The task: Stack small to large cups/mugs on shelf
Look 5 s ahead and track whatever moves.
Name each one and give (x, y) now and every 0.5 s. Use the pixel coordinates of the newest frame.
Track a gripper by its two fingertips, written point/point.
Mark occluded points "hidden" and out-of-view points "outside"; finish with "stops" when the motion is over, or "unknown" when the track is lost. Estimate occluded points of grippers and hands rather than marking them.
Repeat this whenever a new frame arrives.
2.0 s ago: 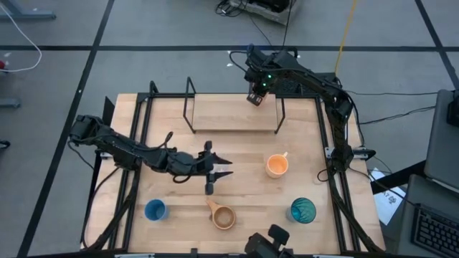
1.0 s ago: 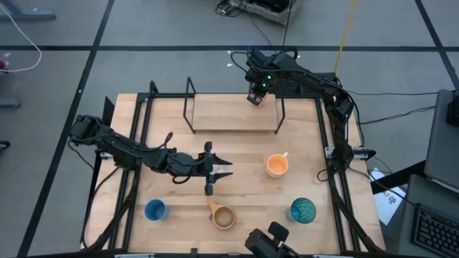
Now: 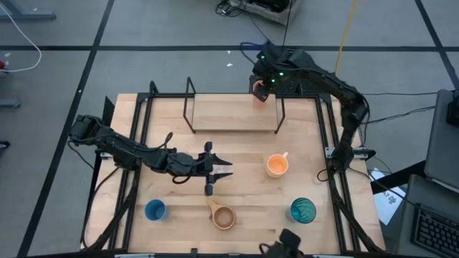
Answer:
robot's right gripper: (257, 91)/(262, 84) (261, 104)/(265, 96) (269, 129)/(271, 119) (264, 153)/(267, 142) (261, 161)/(264, 151) (261, 173)/(264, 164) (277, 179)/(279, 171) (275, 177)/(277, 170) (272, 166)/(275, 159) (272, 171)/(276, 161) (273, 172)/(277, 162)

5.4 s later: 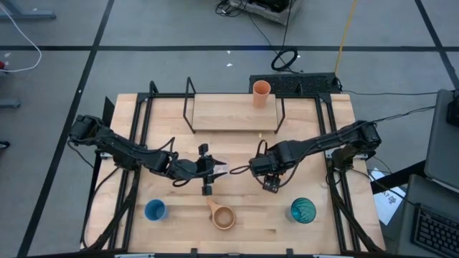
white mug with orange interior: (277, 166) (277, 166) (277, 164) (278, 162) (278, 161) (273, 152) (252, 137) (242, 133) (247, 136) (248, 139) (248, 140)
robot's right gripper: (271, 177)/(275, 166) (272, 179)/(275, 167) (273, 177)/(274, 171) (275, 174)/(275, 174) (274, 173)/(274, 172) (268, 165)/(268, 165) (255, 150)/(255, 150) (246, 148)/(246, 147) (253, 148)/(253, 148) (253, 151)/(253, 151) (253, 152)/(253, 152)

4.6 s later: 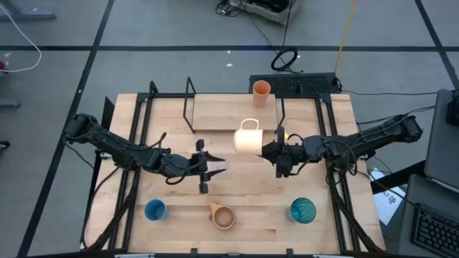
white mug with orange interior: (248, 139) (247, 140) (248, 140) (249, 143) (255, 130) (252, 145) (253, 151) (255, 143) (254, 143) (252, 145) (251, 147)
robot's left gripper: (226, 161)/(227, 169) (226, 160)/(227, 169) (225, 157)/(226, 166) (219, 149)/(221, 157) (217, 144)/(219, 155) (230, 149)/(232, 165) (236, 156)/(237, 173) (239, 143)/(245, 162) (246, 139)/(251, 158) (246, 137)/(250, 156) (241, 140)/(245, 158)
robot's right gripper: (253, 151)/(253, 151) (253, 152)/(253, 152) (253, 152)/(253, 152) (254, 158)/(254, 158) (256, 143)/(256, 143) (252, 156)/(252, 156) (255, 162)/(255, 162) (254, 152)/(254, 152) (253, 151)/(253, 151) (252, 153)/(252, 153) (251, 154)/(251, 154)

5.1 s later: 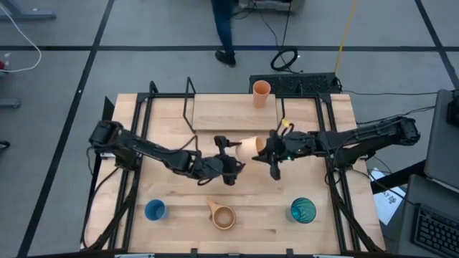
white mug with orange interior: (250, 148) (253, 155) (249, 157) (245, 158) (244, 156) (235, 151) (210, 140) (210, 137) (221, 136) (227, 137) (228, 138)
robot's left gripper: (242, 144)/(246, 164) (240, 139)/(242, 158) (245, 140)/(242, 157) (240, 143)/(239, 149) (240, 145)/(240, 147) (233, 137)/(233, 139) (214, 120)/(214, 120) (213, 118)/(213, 118) (219, 116)/(219, 116) (222, 120)/(222, 120) (223, 121)/(223, 121)
robot's right gripper: (252, 157)/(252, 157) (257, 168)/(257, 168) (258, 166)/(258, 166) (253, 163)/(253, 163) (253, 161)/(252, 161) (251, 160)/(249, 148) (253, 155)/(256, 135) (250, 150)/(254, 130) (234, 154)/(238, 134) (234, 152)/(236, 133) (236, 149)/(237, 137)

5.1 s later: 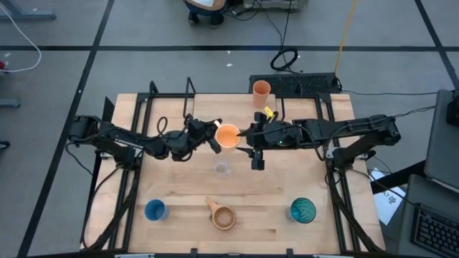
white mug with orange interior: (228, 138) (219, 125) (222, 127) (222, 129) (223, 132) (224, 135) (228, 133) (232, 118) (235, 102) (235, 86) (235, 88)
robot's left gripper: (222, 119)/(222, 119) (214, 107)/(214, 108) (218, 110)/(218, 111) (215, 112)/(216, 113) (218, 117)/(218, 117) (219, 120)/(220, 121) (218, 119)/(223, 125) (208, 119)/(216, 130) (204, 127)/(210, 136) (207, 131)/(211, 139) (208, 132)/(212, 140)
robot's right gripper: (236, 148)/(237, 136) (236, 150)/(238, 139) (238, 143)/(241, 130) (231, 145)/(234, 129) (224, 148)/(222, 135) (224, 146)/(224, 145) (226, 145)/(226, 145) (228, 137)/(228, 137) (228, 106)/(228, 106) (226, 90)/(226, 90) (228, 92)/(228, 92)

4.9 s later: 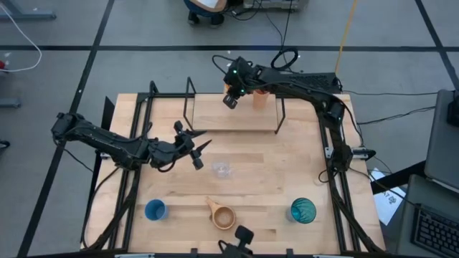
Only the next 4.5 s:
white mug with orange interior: (235, 87) (234, 90) (234, 93) (234, 94) (234, 94) stops
robot's left gripper: (207, 131)/(212, 140) (208, 132)/(213, 141) (208, 133)/(213, 141) (209, 134)/(213, 142) (209, 134)/(213, 142) (209, 134)/(213, 143) (209, 134)/(213, 143) (209, 135)/(213, 143) (209, 136)/(213, 144) (210, 146)/(212, 155)
robot's right gripper: (227, 92)/(227, 92) (227, 95)/(227, 95) (227, 95)/(227, 95) (227, 97)/(227, 96) (228, 98)/(228, 98) (227, 99)/(229, 96) (224, 102)/(226, 99) (224, 99)/(227, 94) (230, 118)/(234, 108) (245, 155)/(246, 143)

